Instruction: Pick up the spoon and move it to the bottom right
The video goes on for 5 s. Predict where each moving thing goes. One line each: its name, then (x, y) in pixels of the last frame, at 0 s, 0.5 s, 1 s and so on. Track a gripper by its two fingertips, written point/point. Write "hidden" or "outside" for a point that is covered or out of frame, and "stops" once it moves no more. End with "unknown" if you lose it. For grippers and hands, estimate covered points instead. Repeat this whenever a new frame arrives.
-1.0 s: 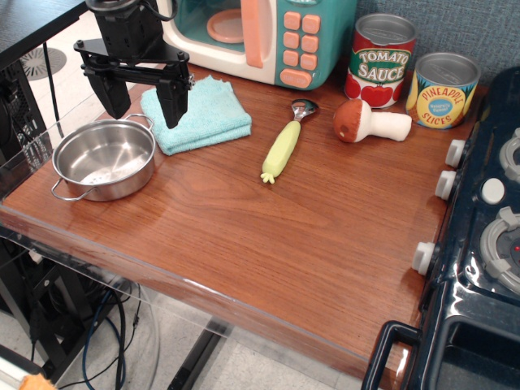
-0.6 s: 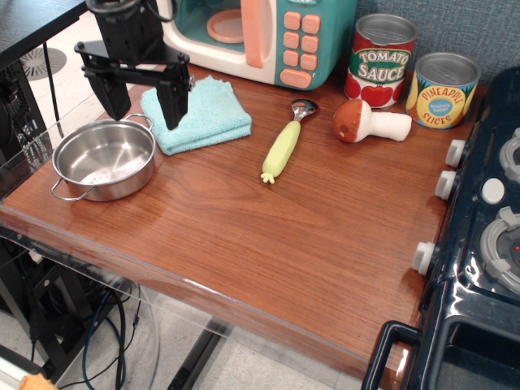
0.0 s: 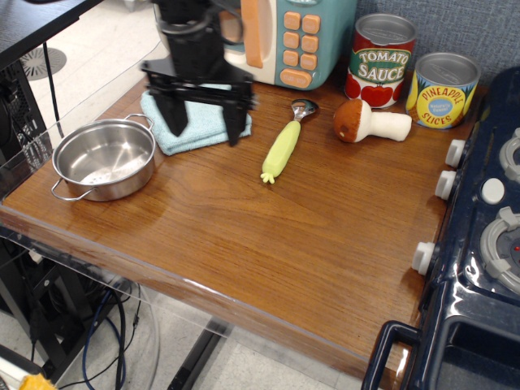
spoon with yellow-green handle: (287, 141) (287, 141) (287, 141) (287, 141) (285, 143) (267, 121) (277, 136) (323, 202) (357, 246) (364, 253) (366, 254)
black robot gripper: (177, 136)/(233, 145) (232, 141)/(287, 154) (256, 152)/(306, 166) (268, 153)/(297, 161) (269, 154)/(295, 161) (252, 131)/(282, 139) (260, 145)/(295, 154) (305, 211)/(341, 221) (337, 258)/(372, 271) (344, 264)/(378, 277) (339, 261)/(381, 277)

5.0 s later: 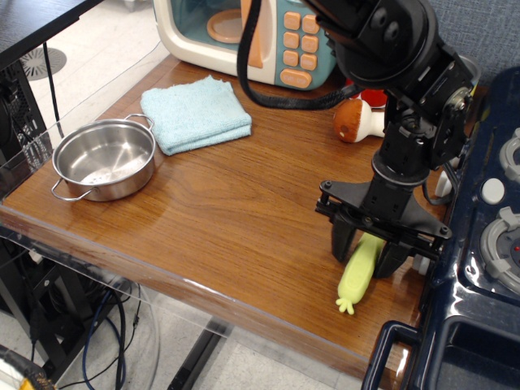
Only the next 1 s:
black robot gripper: (339, 261)/(381, 277) (331, 230)/(386, 248) (324, 199)/(391, 219)

